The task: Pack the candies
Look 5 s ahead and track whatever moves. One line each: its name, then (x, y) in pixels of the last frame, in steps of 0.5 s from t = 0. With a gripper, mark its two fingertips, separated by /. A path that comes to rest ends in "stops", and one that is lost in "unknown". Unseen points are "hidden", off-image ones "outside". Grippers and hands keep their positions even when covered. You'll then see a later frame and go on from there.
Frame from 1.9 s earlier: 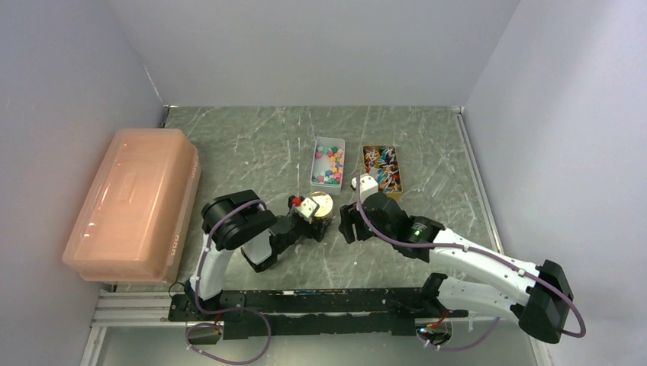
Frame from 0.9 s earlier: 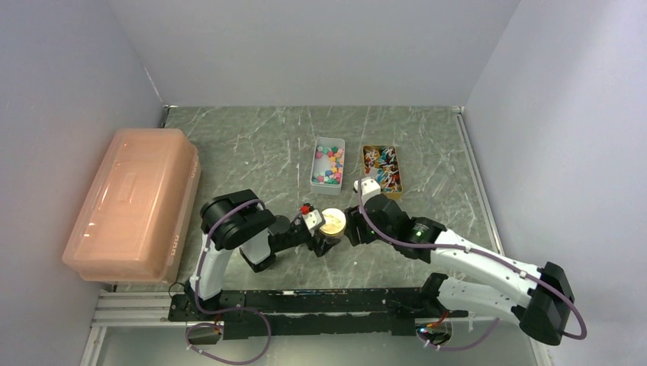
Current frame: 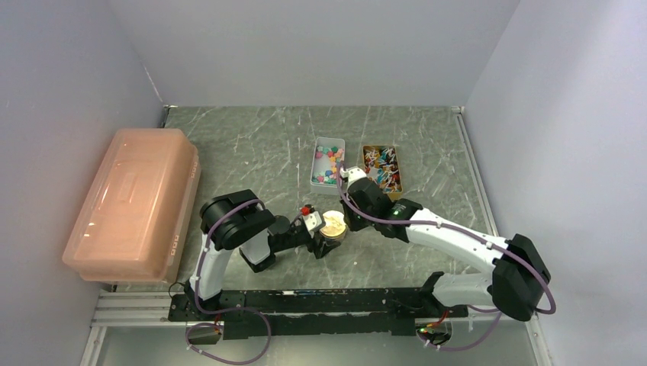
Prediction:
robot's right gripper: (345, 219)/(347, 218) (343, 219)/(343, 219) (340, 216)/(341, 216) (341, 224)/(342, 224) (341, 216)/(346, 214) (340, 214)/(343, 214) (341, 215)/(343, 215) (342, 218)/(343, 218) (345, 224)/(346, 224) (334, 260)/(335, 260) (343, 246)/(352, 243)

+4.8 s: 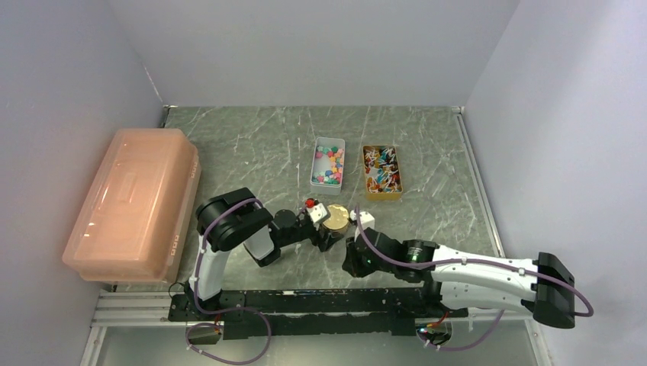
robot's right gripper: (343, 265)/(347, 263) (347, 223)/(359, 219) (339, 211)/(346, 209) (334, 212)/(340, 211) (342, 203)/(347, 201) (339, 209)/(343, 208) (334, 213)/(338, 212) (326, 215)/(327, 215) (336, 212)/(339, 210) stops

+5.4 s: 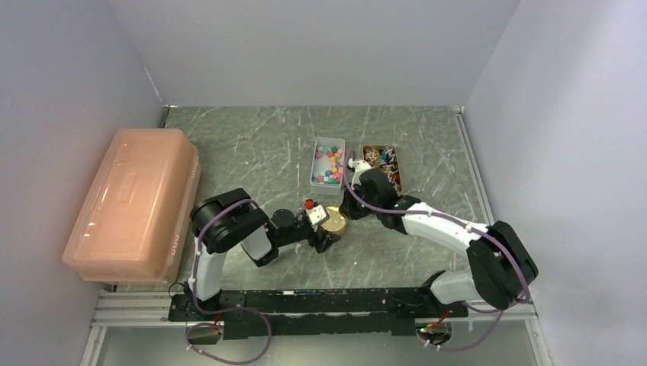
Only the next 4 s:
robot's left gripper: (329, 216)/(340, 237) (330, 219)/(339, 240) (332, 223)/(340, 245) (332, 222)/(340, 244) (328, 213)/(340, 233) (329, 212)/(340, 231) (325, 213)/(338, 234) (305, 222)/(321, 241) (291, 202)/(315, 215)
robot's right gripper: (339, 212)/(342, 211) (340, 216)/(343, 215) (344, 222)/(346, 221) (345, 231)/(348, 231) (349, 254)/(350, 254) (357, 240)/(358, 240) (359, 237)/(360, 237) (356, 233)/(358, 233) (349, 220)/(368, 214)

